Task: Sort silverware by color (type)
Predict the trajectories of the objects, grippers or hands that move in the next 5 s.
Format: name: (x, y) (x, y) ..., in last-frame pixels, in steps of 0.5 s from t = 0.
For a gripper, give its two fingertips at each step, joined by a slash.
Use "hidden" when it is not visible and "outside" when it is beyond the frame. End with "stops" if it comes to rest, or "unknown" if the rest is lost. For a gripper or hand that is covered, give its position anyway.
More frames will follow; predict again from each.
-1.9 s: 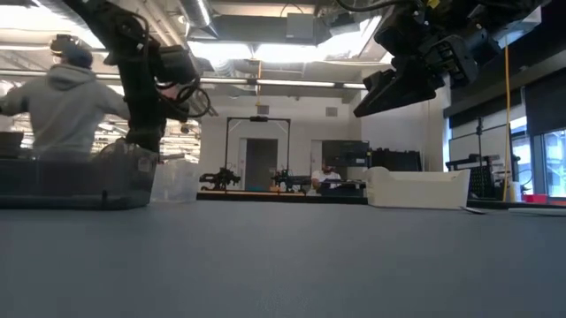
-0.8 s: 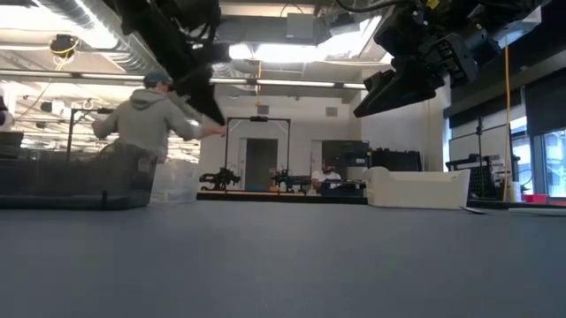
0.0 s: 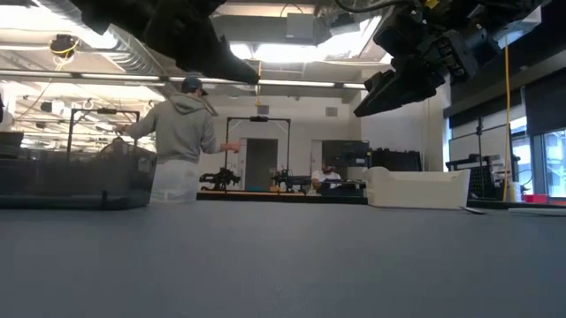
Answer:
silver metal fork: hidden hidden hidden hidden hidden hidden hidden hidden hidden (494, 105) (429, 83)
robot's left gripper: (259, 79)/(256, 77) (259, 92)/(255, 89) (252, 83)/(245, 75) (219, 51)/(205, 35) (215, 46)/(201, 29) (215, 46)/(200, 29) (214, 47)/(200, 29) (215, 46)/(200, 29) (219, 49)/(207, 33) (237, 51)/(231, 38) (271, 89)/(271, 75)
robot's right gripper: (368, 109)/(357, 114) (374, 111)/(364, 120) (480, 110)/(465, 126) outside outside outside outside outside outside (535, 146)/(534, 146) (414, 93)/(414, 93)

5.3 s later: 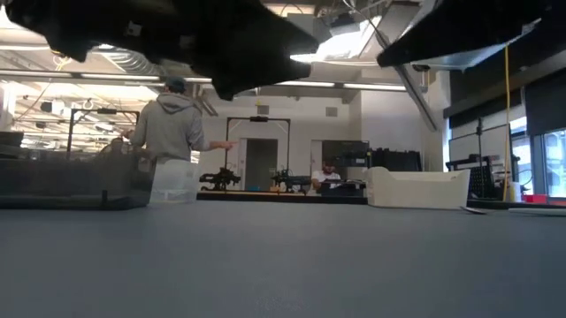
silver metal fork: (395, 64) (358, 65) (352, 62) (350, 60) (285, 76) (204, 96) (151, 120) (148, 142) (155, 147) hidden hidden
robot's left gripper: (309, 70)/(316, 49) (342, 34)/(353, 8) (341, 25)/(350, 7) (346, 12)/(347, 9) (305, 22)/(305, 21) (204, 49)/(205, 49) (159, 119)/(160, 120) (151, 140)/(152, 142) (151, 142)/(155, 148) (190, 129)/(194, 130) (212, 106)/(213, 103)
robot's right gripper: (385, 64)/(384, 64) (341, 60)/(341, 60) (330, 54)/(330, 54) (328, 45)/(328, 48) outside (374, 78)/(372, 71) (359, 116)/(362, 107) (352, 124)/(357, 115) (350, 126)/(356, 117) (388, 116)/(392, 113) (461, 155)/(469, 149)

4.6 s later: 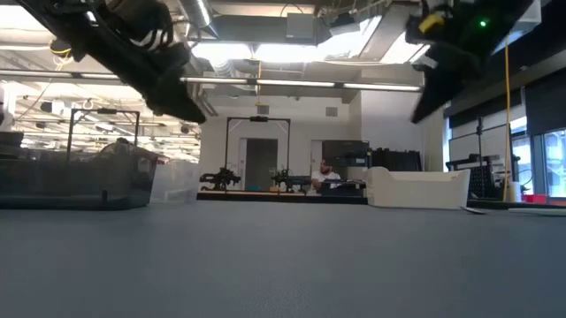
gray-handled utensil: (516, 211) (516, 211) (513, 210) (501, 202) (489, 194) (445, 169) (378, 133) (311, 97) (291, 86) (283, 81) (233, 85)
robot's left gripper: (200, 122)/(203, 121) (212, 104)/(213, 102) (212, 104)/(213, 101) (212, 103)/(213, 100) (220, 91)/(220, 87) (221, 90)/(221, 86) (228, 98)/(230, 93) (253, 99)/(251, 91) (282, 99)/(280, 89) (297, 92)/(297, 86) (267, 104)/(267, 103)
robot's right gripper: (408, 121)/(413, 119) (469, 164)/(477, 159) (498, 204)/(504, 198) (511, 216)/(511, 215) (498, 203)/(498, 202) (420, 163)/(420, 163) (352, 106)/(352, 106) (299, 72)/(299, 72) (283, 67)/(283, 68) (277, 63)/(277, 63) (302, 58)/(302, 65)

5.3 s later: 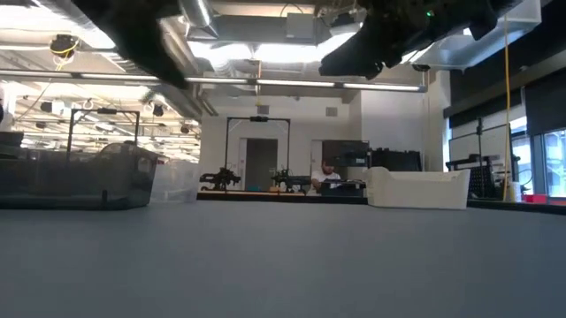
gray-handled utensil: (166, 90) (99, 113) (49, 128) hidden hidden hidden hidden hidden hidden hidden hidden
robot's left gripper: (192, 89)/(192, 88) (121, 123)/(120, 123) (68, 143)/(67, 144) (66, 147)/(64, 149) (162, 106)/(159, 104) (181, 81)/(176, 78) (157, 76)/(157, 76) (144, 81)/(144, 81) (139, 83)/(139, 82) stops
robot's right gripper: (323, 67)/(321, 74) (317, 67)/(315, 74) (316, 73)/(314, 80) (314, 68)/(312, 75) (328, 66)/(326, 72) (370, 62)/(370, 62) (390, 74)/(390, 74) (407, 83)/(407, 83) (419, 96)/(418, 96) (437, 90)/(437, 90) (448, 84)/(448, 85)

